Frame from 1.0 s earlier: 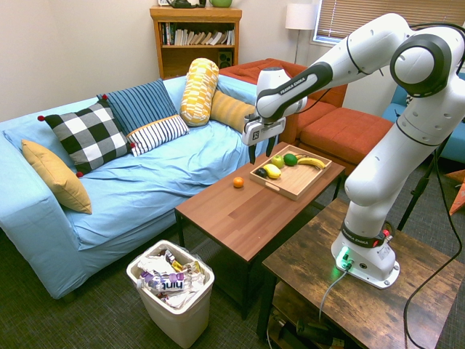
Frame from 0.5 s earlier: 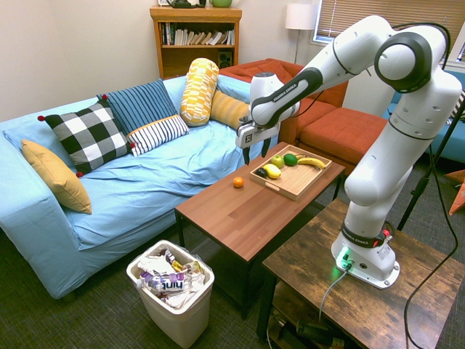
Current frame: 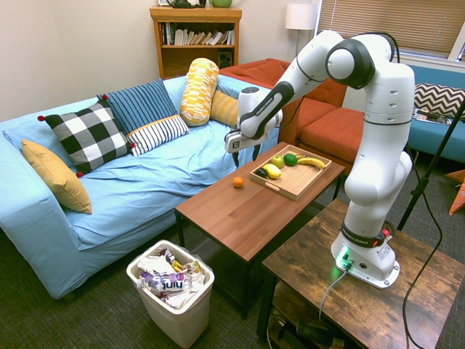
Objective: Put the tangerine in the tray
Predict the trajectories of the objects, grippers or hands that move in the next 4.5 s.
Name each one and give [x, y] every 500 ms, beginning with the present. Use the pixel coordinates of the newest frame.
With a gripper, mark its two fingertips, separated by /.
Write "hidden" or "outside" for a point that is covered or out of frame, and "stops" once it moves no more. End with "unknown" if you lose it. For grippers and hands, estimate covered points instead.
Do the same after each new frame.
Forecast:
orange tangerine: [238, 182] [238, 182] [238, 182] [238, 182] [241, 181] [259, 170] [277, 158] [289, 154] [292, 166] [294, 175]
robot gripper: [237, 167]/[254, 161] [233, 174]/[249, 169] [231, 180]/[247, 175] [231, 185]/[246, 180] [234, 183]/[248, 179] [253, 171]/[265, 168] [272, 160]/[282, 156] [285, 156]/[294, 153] [287, 167]/[297, 165] [288, 176]/[299, 174]

